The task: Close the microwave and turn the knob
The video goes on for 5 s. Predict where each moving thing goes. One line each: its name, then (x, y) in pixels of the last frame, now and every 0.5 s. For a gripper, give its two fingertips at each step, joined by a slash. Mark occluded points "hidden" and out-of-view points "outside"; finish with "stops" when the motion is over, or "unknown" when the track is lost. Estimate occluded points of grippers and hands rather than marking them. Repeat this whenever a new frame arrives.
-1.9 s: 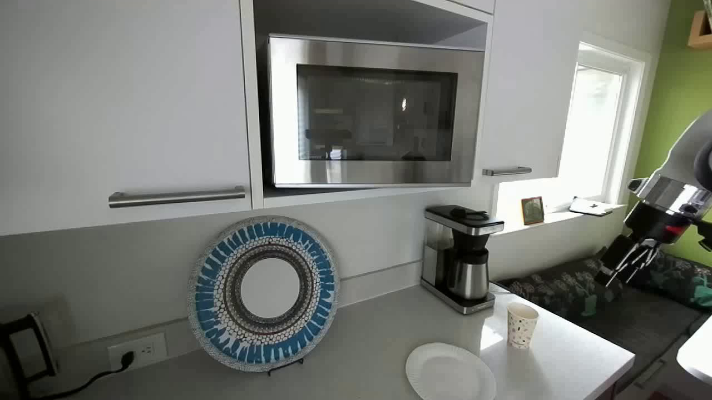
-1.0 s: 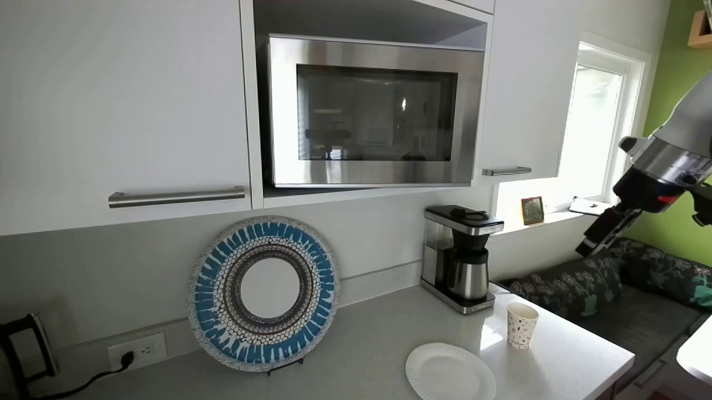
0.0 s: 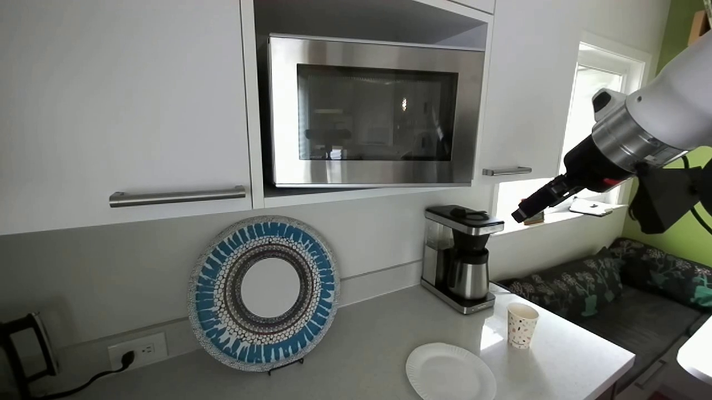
stainless steel microwave door: (377, 113) (377, 113) (377, 113) (373, 113) (365, 113) (358, 112) stops
gripper: (545, 201)/(516, 218) (521, 170)/(491, 183) (480, 151)/(460, 155) (451, 142)/(449, 142) (436, 135)/(435, 135) (424, 132)/(424, 132) (420, 132)/(420, 132) (441, 120)/(431, 121) (490, 118)/(459, 121) (492, 121)/(458, 124) (499, 125)/(467, 129)

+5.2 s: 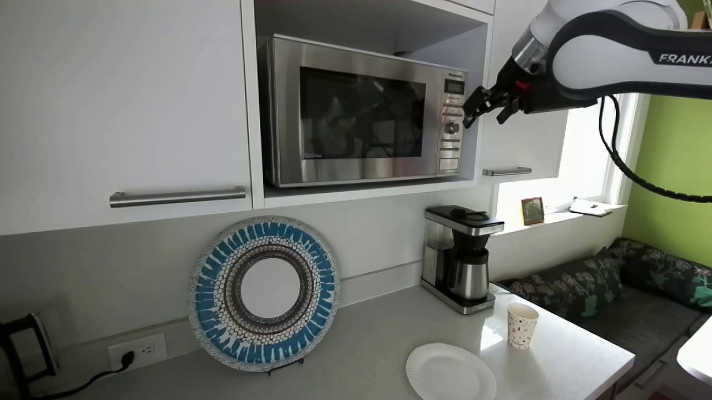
gripper: (499, 121)/(467, 125) (483, 119)/(455, 125) (469, 120)/(443, 128) (466, 122)/(447, 129) (459, 127)/(451, 130) (460, 127)/(451, 130) (461, 129)/(451, 129) (461, 129)/(451, 127) (461, 130)/(452, 125) (482, 128)/(458, 116) (501, 114)/(470, 104)

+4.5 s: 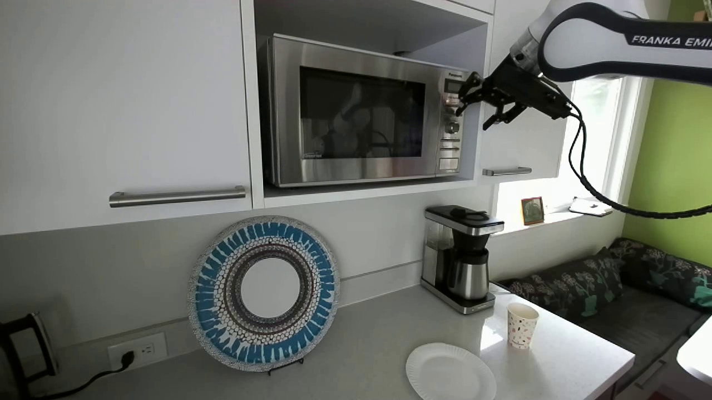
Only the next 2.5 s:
gripper: (483, 127)/(459, 115) (502, 113)/(471, 104) (530, 96)/(498, 95) (563, 94)/(531, 99) (589, 86)/(556, 92) (600, 82)/(567, 89)

